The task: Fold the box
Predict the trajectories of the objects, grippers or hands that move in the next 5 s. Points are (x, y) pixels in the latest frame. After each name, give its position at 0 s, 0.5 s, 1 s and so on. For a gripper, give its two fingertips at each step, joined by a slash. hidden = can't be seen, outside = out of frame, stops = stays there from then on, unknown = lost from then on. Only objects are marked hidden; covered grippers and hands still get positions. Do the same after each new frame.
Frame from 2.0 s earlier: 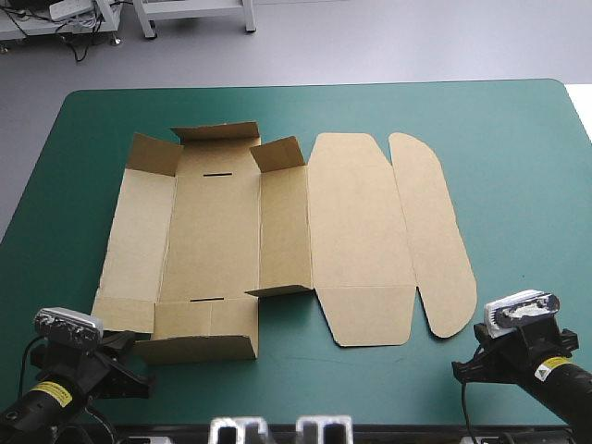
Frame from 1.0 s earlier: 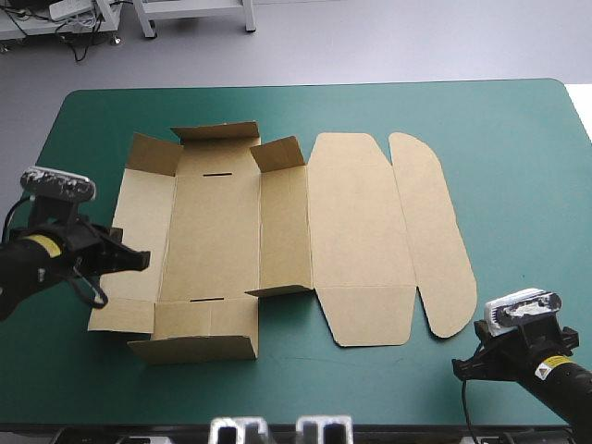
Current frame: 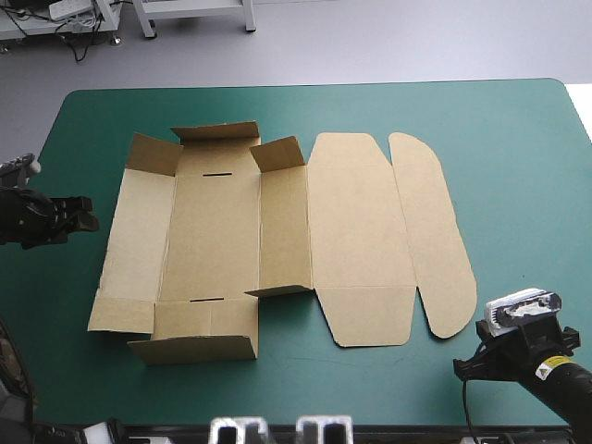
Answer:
brown cardboard box: (286, 239) (286, 239) (290, 238) (299, 239) (311, 240) (326, 263) (342, 289) (347, 298) stops
left gripper: (95, 223)/(87, 228) (132, 254)/(116, 258) (156, 263)/(144, 265) (172, 228)/(164, 226) (187, 173)/(179, 166) (224, 173)/(220, 163) (266, 182)/(265, 170) (282, 185)/(281, 179) (285, 184)/(283, 190) (287, 184)/(285, 196) (293, 187)/(291, 198)
right gripper: (476, 324)/(483, 321) (476, 324)/(483, 321) (476, 324)/(483, 321) (476, 325)/(483, 323) (476, 328)/(482, 325) (492, 303)/(498, 299) (512, 274)/(517, 268) (496, 230)/(501, 224) (464, 180)/(467, 174) (461, 170)/(463, 165) (462, 209)/(463, 203)

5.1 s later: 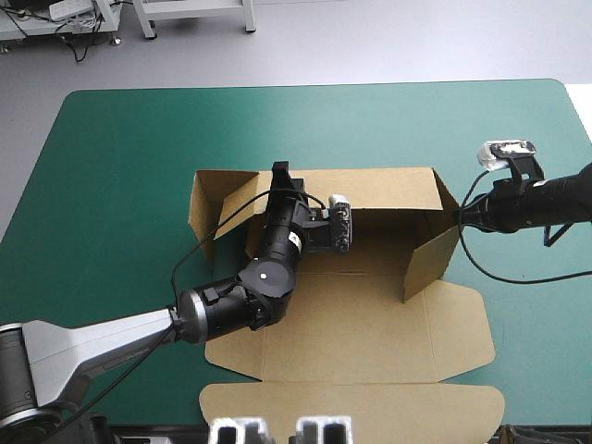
brown cardboard box: (346, 301) (345, 301) (345, 301) (347, 300) (352, 297) (360, 287) (362, 282) (358, 282) (357, 282) (353, 283) (347, 289)
left gripper: (295, 188)/(293, 199) (296, 186)/(294, 197) (296, 185)/(294, 196) (297, 185)/(296, 196) (300, 185)/(298, 196) (303, 184)/(300, 195) (304, 180)/(301, 197) (295, 163)/(290, 198) (220, 132)/(223, 160) (142, 118)/(149, 135) (111, 180)/(112, 187)
right gripper: (459, 219)/(460, 214) (444, 238)/(446, 233) (437, 241)/(445, 236) (427, 242)/(447, 236) (418, 233)/(441, 227) (416, 214)/(437, 209) (412, 195)/(429, 193) (409, 194)/(425, 192) stops

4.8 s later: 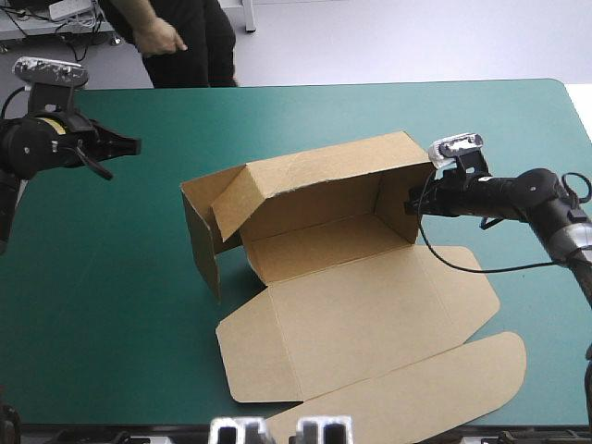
brown cardboard box: (348, 286) (346, 290) (325, 265) (325, 265) (325, 265) (330, 270) (337, 259) (327, 220) (322, 212) (318, 214) (313, 217)
left gripper: (97, 132)/(100, 142) (125, 228)/(125, 234) (129, 227)/(129, 232) (129, 225)/(129, 230) (129, 223)/(129, 229) (129, 219)/(129, 224) (118, 199)/(119, 204) (117, 165)/(119, 170) (145, 146)/(147, 151) (169, 153)/(171, 159) (192, 157)/(193, 163)
right gripper: (409, 195)/(421, 193) (412, 191)/(423, 189) (399, 183)/(414, 182) (399, 187)/(417, 187) (399, 190)/(420, 191) (398, 194)/(419, 193) (400, 173)/(415, 167) (408, 130)/(422, 126) (407, 120)/(422, 116) (395, 124)/(411, 121) (382, 128)/(399, 125)

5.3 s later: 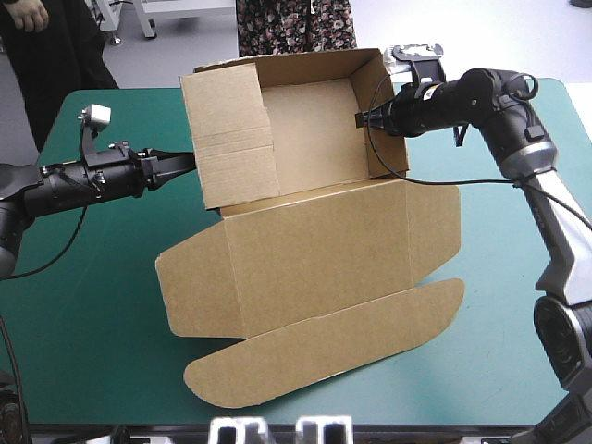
brown cardboard box: (309, 220) (311, 223) (305, 226) (293, 240) (296, 253) (293, 269) (303, 283) (314, 288) (319, 284) (322, 277) (319, 270)
left gripper: (203, 157)/(204, 163) (203, 153)/(204, 159) (202, 155)/(203, 162) (194, 171)/(194, 179) (199, 184)/(194, 190) (207, 184)/(199, 187) (229, 190)/(218, 189) (246, 199)/(235, 197) (252, 201)/(235, 199) (266, 200)/(228, 198) (258, 180)/(229, 179)
right gripper: (375, 129)/(391, 127) (373, 130)/(389, 129) (368, 134)/(385, 132) (351, 146)/(365, 144) (352, 162)/(366, 159) (364, 177)/(377, 174) (376, 194)/(388, 191) (382, 203)/(393, 201) (377, 202)/(395, 199) (362, 194)/(397, 189) (366, 179)/(396, 174)

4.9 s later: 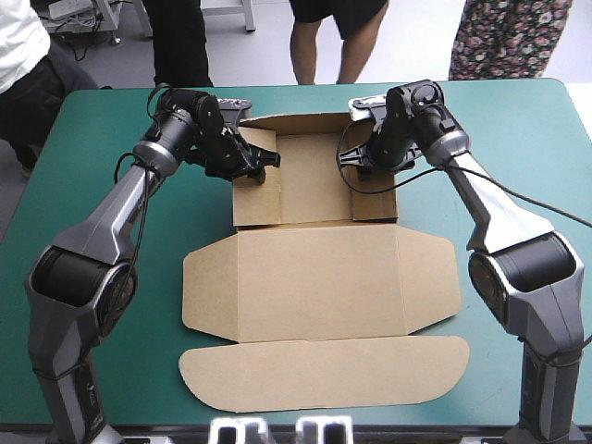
brown cardboard box: (319, 271) (318, 267) (308, 276) (306, 273) (306, 266) (312, 268) (315, 269) (317, 269) (319, 269) (319, 269) (328, 267)
left gripper: (263, 181)/(228, 180) (245, 176)/(232, 175) (238, 179)/(228, 178) (237, 182)/(228, 180) (240, 181)/(231, 180) (257, 186)/(232, 183) (247, 165)/(217, 163) (224, 133)/(196, 133) (198, 108)/(174, 111) (151, 182)/(150, 186) (125, 288)/(133, 292)
right gripper: (362, 179)/(397, 174) (378, 176)/(393, 174) (379, 186)/(390, 184) (375, 189)/(386, 188) (373, 190)/(385, 189) (365, 193)/(393, 190) (367, 176)/(400, 172) (375, 150)/(405, 146) (381, 128)/(410, 124) (378, 160)/(406, 159) (378, 175)/(395, 173)

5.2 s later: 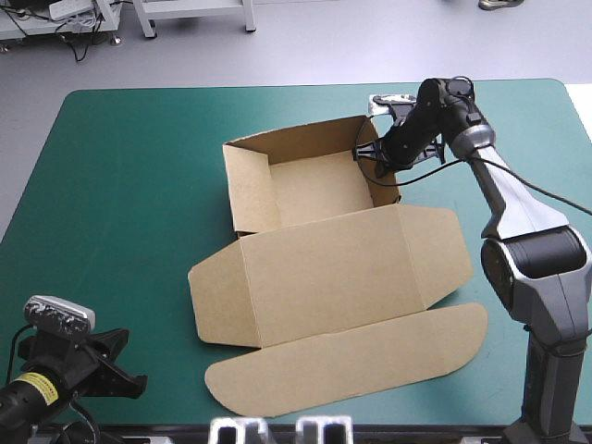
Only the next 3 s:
brown cardboard box: (332, 266) (467, 203) (478, 217) stops
left gripper: (121, 330)/(129, 334) (118, 333)/(125, 337) (111, 330)/(119, 334) (116, 327)/(124, 331) (123, 325)/(131, 328) (127, 324)/(134, 328) (134, 327)/(142, 331)
right gripper: (378, 177)/(390, 173) (562, 143)/(574, 144) (558, 161)/(585, 169) (543, 180)/(566, 185) (526, 217)/(542, 217) (501, 325)/(515, 322) (500, 328)/(512, 327)

